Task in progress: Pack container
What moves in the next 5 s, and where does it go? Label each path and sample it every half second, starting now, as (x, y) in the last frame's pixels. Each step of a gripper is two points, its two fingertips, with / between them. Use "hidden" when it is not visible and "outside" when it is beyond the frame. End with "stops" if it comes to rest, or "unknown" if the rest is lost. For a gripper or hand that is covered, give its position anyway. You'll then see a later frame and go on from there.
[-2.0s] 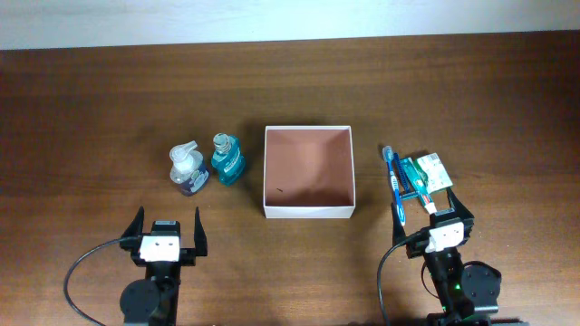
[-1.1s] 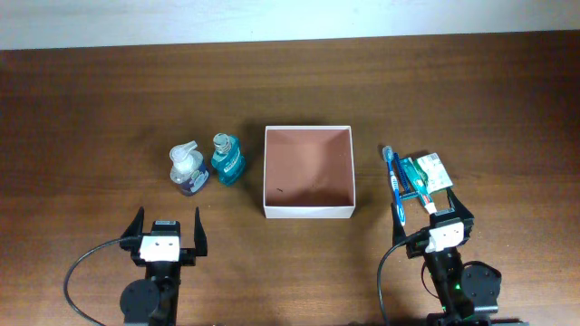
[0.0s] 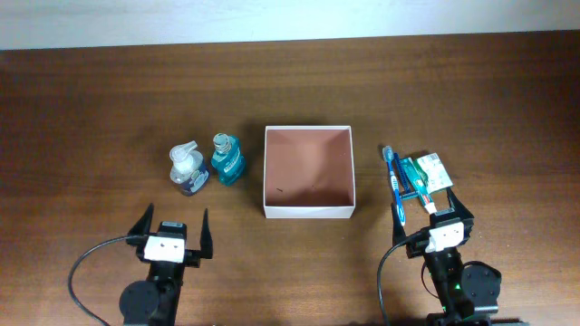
teal mouthwash bottle: (227, 160) (227, 160) (227, 160) (227, 160) (227, 160) (227, 160) (227, 160) (227, 160) (227, 160) (225, 155) (224, 138)
robot's left gripper: (155, 205)/(204, 210) (169, 195)/(220, 212) (161, 140)/(213, 154) (186, 117)/(229, 121) (212, 120)/(249, 132) (209, 124)/(244, 135) (217, 131)/(241, 138) (220, 139)/(240, 146) (220, 140)/(236, 145) (219, 141)/(230, 145) (215, 121)/(228, 125)

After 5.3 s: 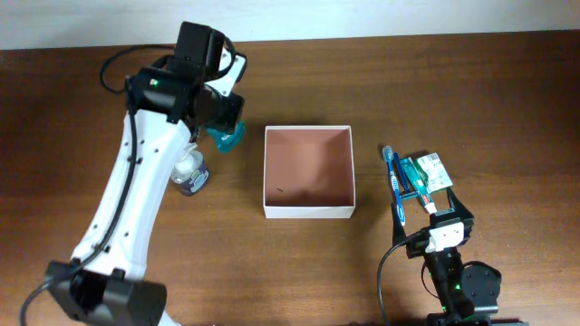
teal mouthwash bottle: (224, 128) (256, 129) (287, 130) (294, 131) (290, 132) (286, 134) stops
robot's left gripper: (220, 108)/(233, 112) (258, 106)/(269, 116) (290, 113)/(296, 127) (300, 115)/(304, 128) (298, 115)/(302, 127) (290, 118)/(294, 129) (286, 111)/(292, 128) (283, 91)/(300, 123) (200, 114)/(236, 131) (164, 143)/(204, 151) (168, 150)/(207, 162)

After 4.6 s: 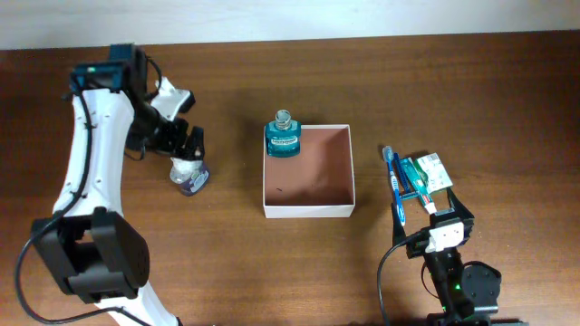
robot's left gripper: (165, 151)/(204, 158) (170, 151)/(209, 165) (161, 140)/(204, 155) (166, 130)/(204, 142) (167, 131)/(195, 141) (167, 127)/(191, 135) (160, 136)/(185, 140) (151, 146)/(187, 146) (153, 154)/(195, 153) (164, 151)/(192, 152) (159, 143)/(189, 144)

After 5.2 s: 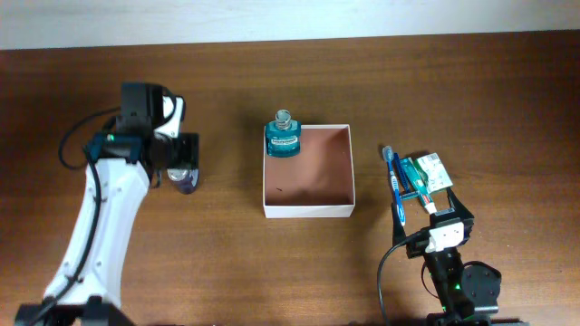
clear and purple soap pump bottle: (182, 168) (182, 168) (182, 168) (182, 168) (178, 171) (179, 165) (214, 170) (252, 164) (265, 163) (270, 167) (275, 171)
robot's left gripper: (162, 151)/(194, 152) (150, 152)/(188, 151) (153, 153)/(192, 152) (164, 151)/(183, 150) (169, 150)/(181, 150) (167, 144)/(179, 143) (205, 136)/(218, 139) (246, 123)/(258, 127) (277, 115)/(289, 119) (273, 120)/(286, 123) (270, 136)/(282, 138)

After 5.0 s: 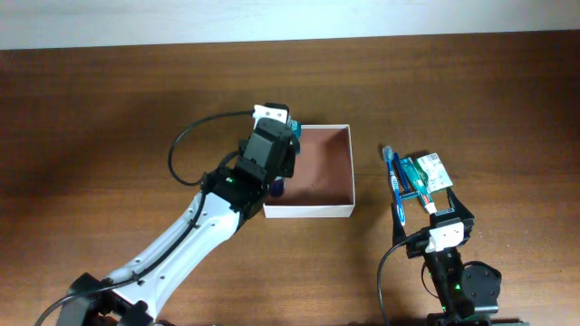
robot's left gripper: (270, 137)/(282, 139) (267, 139)/(288, 142) (266, 133)/(292, 137) (184, 131)/(225, 125) (150, 142)/(199, 130) stops
robot's right gripper: (394, 204)/(441, 191) (394, 204)/(441, 191) (394, 204)/(441, 191) (394, 204)/(441, 191) (394, 204)/(441, 191) (394, 204)/(441, 191) (391, 205)/(438, 190) (402, 205)/(453, 189) (418, 187)/(470, 175) (412, 178)/(460, 168) (434, 167)/(480, 165)

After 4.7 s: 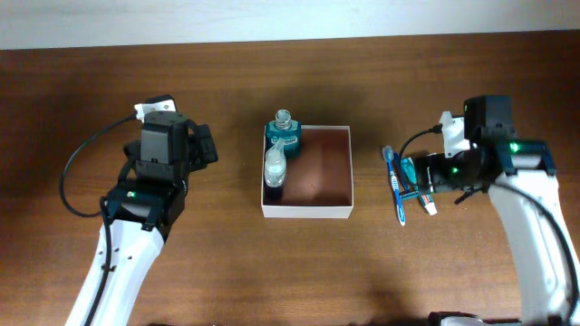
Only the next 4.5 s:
blue and white toothbrush: (394, 185) (394, 185) (394, 185) (394, 185) (393, 185) (388, 185) (385, 186) (382, 186) stops
blue razor: (403, 178) (403, 178) (403, 178) (403, 178) (402, 179) (399, 183) (397, 186) (391, 187) stops
teal toothpaste tube: (418, 185) (418, 185) (418, 185) (418, 185) (418, 186) (416, 187) (414, 187) (407, 192) stops
robot's right gripper: (419, 178)/(465, 173) (432, 163)/(477, 159) (427, 173)/(455, 168) (421, 180)/(448, 176) (420, 176)/(447, 172) (419, 183)/(446, 179) (419, 183)/(442, 182) (406, 181)/(427, 182) (408, 181)/(425, 182) (410, 180)/(422, 181)

